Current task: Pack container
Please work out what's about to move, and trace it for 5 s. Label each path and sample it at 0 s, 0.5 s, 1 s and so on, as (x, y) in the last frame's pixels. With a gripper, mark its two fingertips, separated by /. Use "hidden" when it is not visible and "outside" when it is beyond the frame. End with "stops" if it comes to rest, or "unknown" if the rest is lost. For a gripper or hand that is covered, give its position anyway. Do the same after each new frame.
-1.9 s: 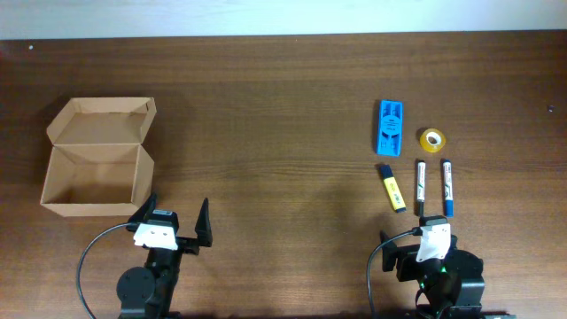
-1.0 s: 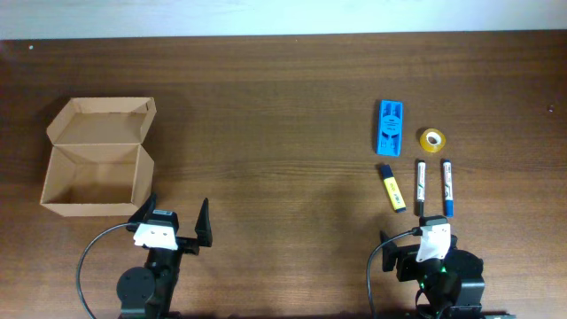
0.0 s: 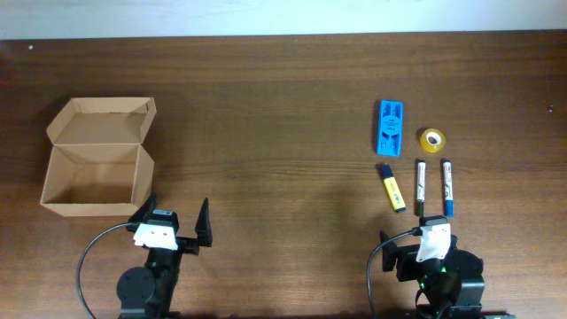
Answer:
open cardboard box: (98, 157) (98, 157) (98, 157) (98, 157) (98, 157) (98, 157) (98, 157) (99, 159) (100, 167) (101, 170) (129, 149)
robot's left gripper: (156, 194)/(204, 199) (157, 194)/(205, 199) (166, 197)/(211, 204) (151, 117)/(200, 125) (141, 75)/(195, 85) (123, 108)/(176, 107) (130, 156)/(170, 150) (117, 169)/(157, 164) (137, 182)/(159, 179) (150, 180)/(150, 180) (156, 136)/(156, 136)
robot's right gripper: (383, 233)/(424, 226) (383, 233)/(424, 226) (381, 217)/(422, 211) (391, 173)/(437, 169) (411, 122)/(461, 123) (487, 137)/(525, 165) (511, 139)/(542, 176) (511, 139)/(543, 175) (514, 138)/(546, 174) stops

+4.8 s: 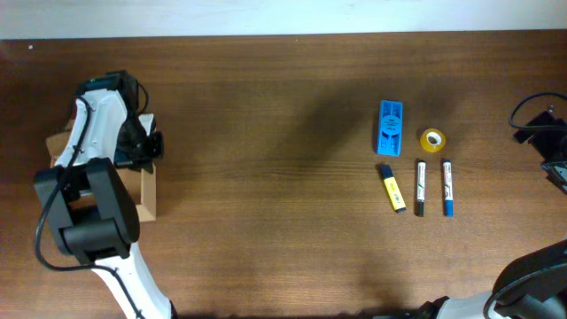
open cardboard box: (102, 167) (169, 123) (228, 112) (277, 137) stops
robot's left gripper: (152, 170)/(152, 170) (192, 104)/(192, 104) (316, 125)/(316, 125) (321, 146)/(321, 146) (317, 139)/(326, 139) (302, 103)/(334, 105) (217, 59)/(264, 57) (121, 60)/(168, 44) (110, 62)/(157, 44) stops
robot's right gripper: (516, 138)/(549, 175) (517, 139)/(549, 175) (515, 140)/(548, 177) (515, 141)/(548, 177) (511, 140)/(544, 175) (512, 138)/(545, 174) (469, 124)/(504, 148) (395, 117)/(431, 129) (384, 118)/(417, 125) (369, 133)/(402, 136) (382, 139)/(393, 140)

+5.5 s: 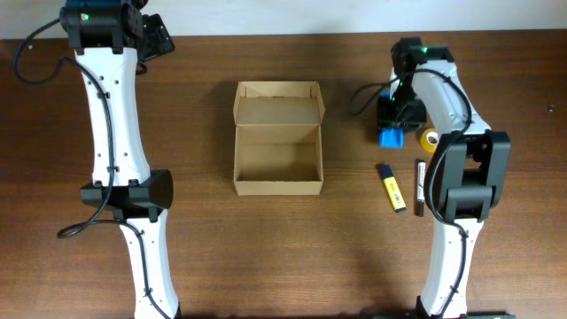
blue rectangular plastic item: (392, 120) (332, 114) (276, 122) (265, 155) (277, 161) (278, 163) stops
robot's right gripper: (385, 129)/(397, 130) (371, 89)/(385, 86) (279, 139)/(285, 125) (284, 163)/(285, 149) (294, 168)/(296, 155) (291, 178)/(293, 164) (284, 161)/(292, 133) (363, 104)/(393, 79) (443, 130)/(469, 134) (433, 135)/(455, 145) (439, 141)/(459, 153)

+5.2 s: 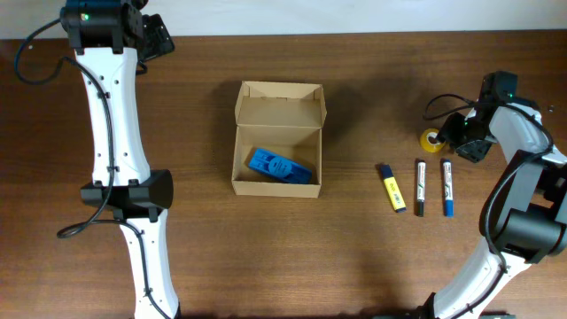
yellow tape roll: (432, 140) (440, 147) (440, 135) (404, 111) (322, 105) (277, 141) (269, 156) (262, 164) stops
robot's right gripper: (439, 141)/(458, 153) (444, 151)/(446, 152) (440, 154)/(440, 154) (431, 101)/(432, 101) (301, 109)/(301, 108) (281, 133)/(281, 133) (272, 153)/(272, 153) (265, 161)/(270, 147) (273, 139)/(280, 123) (349, 123)/(360, 115) (385, 182)/(401, 177)

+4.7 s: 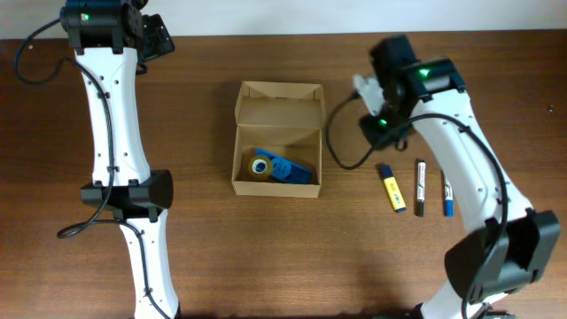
yellow highlighter with dark cap: (392, 188) (391, 187) (388, 185) (380, 166) (361, 103) (280, 152) (277, 168) hidden hidden (290, 175) (290, 175)
robot's right gripper: (374, 142)/(387, 136) (379, 191)/(398, 187) (379, 195)/(394, 192) (382, 194)/(384, 193) (360, 114)/(362, 113) (284, 153)/(284, 151) (287, 171)/(287, 169) (290, 184)/(293, 169) (289, 142)/(299, 116) (425, 137)/(456, 126) (428, 176)/(451, 179)

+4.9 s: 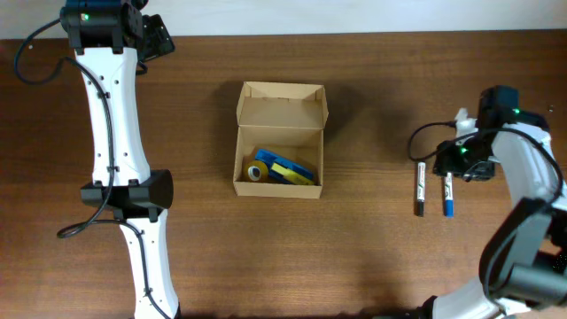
white marker with black cap: (421, 188) (421, 188) (421, 188) (422, 188) (393, 183) (343, 174) (293, 165) (270, 166) (268, 168) hidden hidden
robot's right gripper: (435, 171)/(458, 174) (419, 182)/(439, 185) (411, 177)/(428, 180) (421, 180)/(422, 180) (416, 164)/(416, 164) (333, 85)/(334, 84) (261, 147)/(261, 147) (256, 170)/(256, 170) (256, 174)/(256, 168) (269, 150)/(273, 129) (431, 102)/(456, 89)

